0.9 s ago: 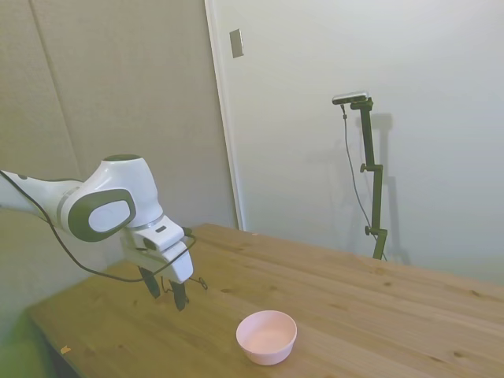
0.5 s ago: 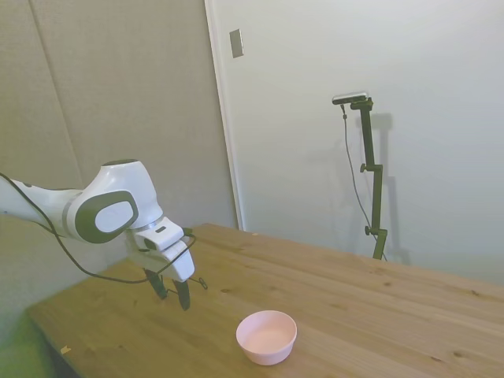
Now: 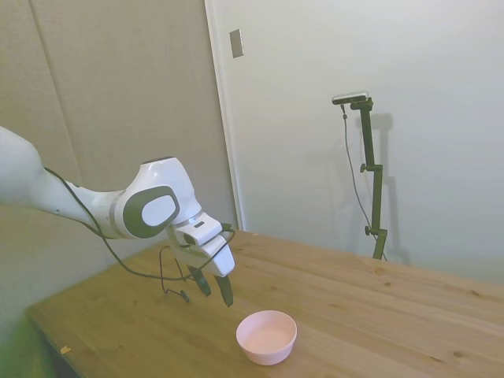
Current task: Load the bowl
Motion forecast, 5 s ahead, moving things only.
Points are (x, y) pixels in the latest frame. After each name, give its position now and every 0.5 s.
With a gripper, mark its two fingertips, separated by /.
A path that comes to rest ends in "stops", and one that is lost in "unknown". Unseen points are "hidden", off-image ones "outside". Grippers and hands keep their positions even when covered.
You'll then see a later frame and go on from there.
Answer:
pink bowl: (266, 337) (266, 337) (266, 337) (266, 337) (266, 337) (261, 329) (240, 301) (203, 263) (190, 259) (181, 258) (179, 261)
gripper: (228, 300)/(209, 291) (243, 313)/(224, 303) (255, 331)/(236, 318) (261, 333)/(242, 320) (256, 331)/(245, 322) (251, 324)/(248, 322) (220, 270)/(220, 270) (192, 249)/(192, 249) (176, 245)/(176, 245) (170, 243)/(170, 243) (169, 244)/(169, 244)

